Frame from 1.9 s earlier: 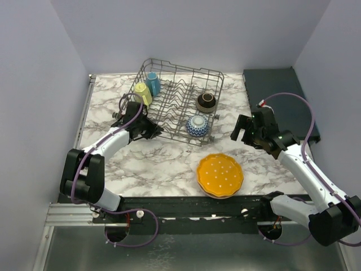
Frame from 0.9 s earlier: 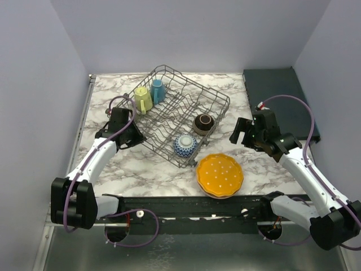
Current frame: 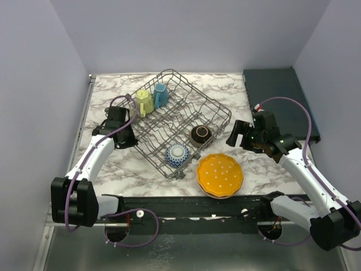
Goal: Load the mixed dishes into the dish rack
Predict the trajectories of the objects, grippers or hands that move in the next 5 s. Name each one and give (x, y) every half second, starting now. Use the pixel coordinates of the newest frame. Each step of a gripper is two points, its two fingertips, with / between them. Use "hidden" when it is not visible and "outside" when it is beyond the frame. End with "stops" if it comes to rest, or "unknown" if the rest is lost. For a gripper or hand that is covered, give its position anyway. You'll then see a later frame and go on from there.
wire dish rack: (172, 123) (177, 119) (177, 119) (177, 118) (177, 116) (177, 112) stops
yellow-green mug: (144, 102) (153, 96) (153, 97) (153, 96) (153, 94) (155, 90) stops
blue mug: (161, 95) (170, 91) (169, 91) (169, 91) (169, 89) (170, 85) stops
small grey cup: (130, 113) (138, 108) (138, 108) (138, 108) (138, 106) (139, 102) stops
dark brown bowl: (201, 135) (204, 135) (205, 134) (205, 133) (205, 131) (205, 127) stops
blue and white patterned bowl: (178, 155) (179, 151) (179, 151) (180, 151) (181, 148) (180, 143) stops
robot's left gripper: (136, 144)/(138, 143) (139, 135)/(140, 134) (140, 136)/(141, 135) (141, 136)/(142, 135) (141, 133)/(143, 132) (141, 128)/(143, 127) (139, 127)/(148, 123) (138, 130)/(150, 126) (160, 144)/(171, 141) (182, 168)/(191, 166) (192, 181)/(206, 180)
robot's right gripper: (228, 142)/(245, 146) (225, 138)/(242, 144) (217, 127)/(230, 134) (216, 127)/(222, 131) (220, 127)/(221, 128) (219, 124)/(221, 125) (213, 120)/(222, 125) (218, 119)/(231, 124) (228, 141)/(242, 145) (230, 148)/(245, 153) (231, 149)/(245, 154)

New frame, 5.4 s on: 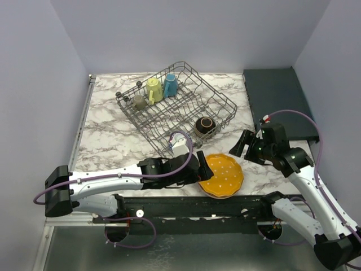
orange dotted plate: (220, 175) (220, 175) (220, 175) (220, 175) (221, 175) (219, 175) (217, 175) (213, 167) (210, 159) stops
robot's left gripper: (193, 177)/(212, 173) (192, 176)/(208, 171) (196, 180)/(207, 176) (199, 180)/(206, 178) (200, 181)/(201, 181) (199, 178)/(199, 178) (196, 174)/(196, 174) (191, 163)/(191, 163) (188, 157)/(188, 157) stops
robot's right gripper: (230, 151)/(245, 157) (230, 153)/(244, 158) (229, 152)/(243, 158) (229, 152)/(243, 158) (229, 153)/(243, 159) (229, 153)/(243, 159) (229, 152)/(243, 158) (228, 153)/(242, 160) (221, 158)/(232, 166) (218, 158)/(226, 165) (218, 157)/(222, 163)

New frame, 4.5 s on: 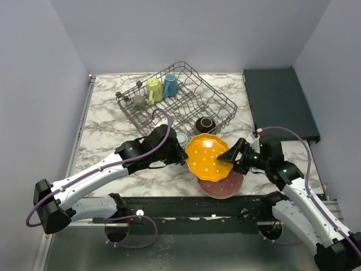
orange dotted plate: (209, 158) (209, 157) (210, 156) (212, 155) (213, 153) (216, 137) (219, 120) (220, 103) (214, 89) (207, 81) (198, 84)
robot's left gripper: (187, 156)/(187, 156) (186, 156)/(186, 156) (187, 157)/(187, 157) (188, 157)/(188, 157) (186, 158)/(193, 156) (176, 155)/(191, 152) (165, 146)/(184, 145) (149, 143)/(167, 139) (142, 147)/(160, 144) (139, 144)/(157, 141) (137, 143)/(155, 140)
robot's right gripper: (218, 157)/(226, 165) (218, 157)/(223, 163) (219, 156)/(221, 160) (220, 157)/(220, 159) (221, 156)/(223, 158) (225, 150)/(227, 151) (230, 128)/(233, 129) (228, 101)/(232, 102) (220, 88)/(224, 87) (212, 79)/(216, 77) (201, 83)/(204, 81)

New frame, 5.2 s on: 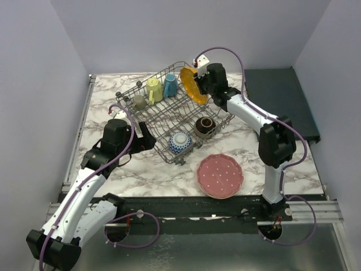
robot's left gripper: (136, 143)/(155, 139) (135, 143)/(154, 139) (134, 142)/(153, 138) (134, 142)/(152, 138) (133, 142)/(152, 137) (133, 142)/(151, 137) (133, 142)/(151, 137) (133, 142)/(152, 137) (136, 142)/(154, 138) (143, 144)/(159, 141) (155, 150)/(169, 146)
robot's right gripper: (199, 83)/(202, 81) (199, 83)/(202, 81) (195, 87)/(198, 85) (196, 91)/(199, 89) (195, 91)/(198, 89) (196, 90)/(199, 88) (193, 86)/(205, 80) (193, 75)/(212, 69) (203, 93)/(222, 89) (223, 125)/(242, 123) (227, 147)/(243, 149)

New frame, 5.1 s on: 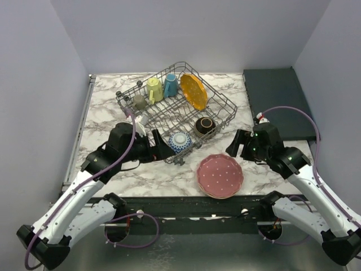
robot's left gripper: (161, 154)/(174, 152) (185, 174)/(202, 175) (192, 177)/(209, 176) (193, 175)/(202, 174) (196, 176)/(201, 175) (199, 176)/(199, 176) (198, 175)/(198, 175) (195, 173)/(195, 173) (193, 175)/(193, 175) stops
robot's right gripper: (227, 149)/(243, 153) (232, 162)/(243, 167) (232, 162)/(243, 168) (233, 162)/(244, 168) (233, 163)/(244, 169) (233, 164)/(244, 170) (233, 164)/(244, 170) (232, 165)/(243, 171) (231, 166)/(241, 172) (230, 169)/(241, 175) (229, 168)/(240, 175)

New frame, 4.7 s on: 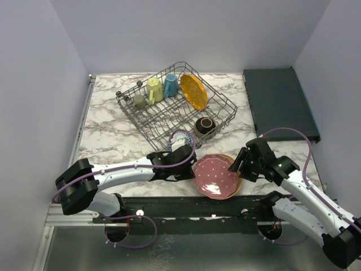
pink dotted plate: (216, 177) (215, 176) (214, 177) (213, 177) (210, 178) (208, 180) (207, 180) (205, 180) (207, 177) (213, 170) (221, 160)
robot's left gripper: (194, 176)/(194, 176) (193, 177)/(193, 177) (191, 178)/(191, 178) (191, 178)/(191, 178) (190, 180)/(190, 180) (187, 183)/(187, 183) (186, 184)/(186, 184) (185, 183)/(185, 183) (185, 181)/(187, 181) (189, 176)/(198, 176) (186, 161)/(198, 161)
robot's right gripper: (229, 169)/(240, 175) (229, 169)/(239, 175) (228, 171)/(238, 177) (224, 170)/(234, 176) (220, 171)/(227, 176) (220, 171)/(224, 174) (217, 173)/(221, 176) (216, 174)/(218, 176) (218, 172)/(220, 174) (223, 165)/(226, 167) (232, 155)/(236, 156)

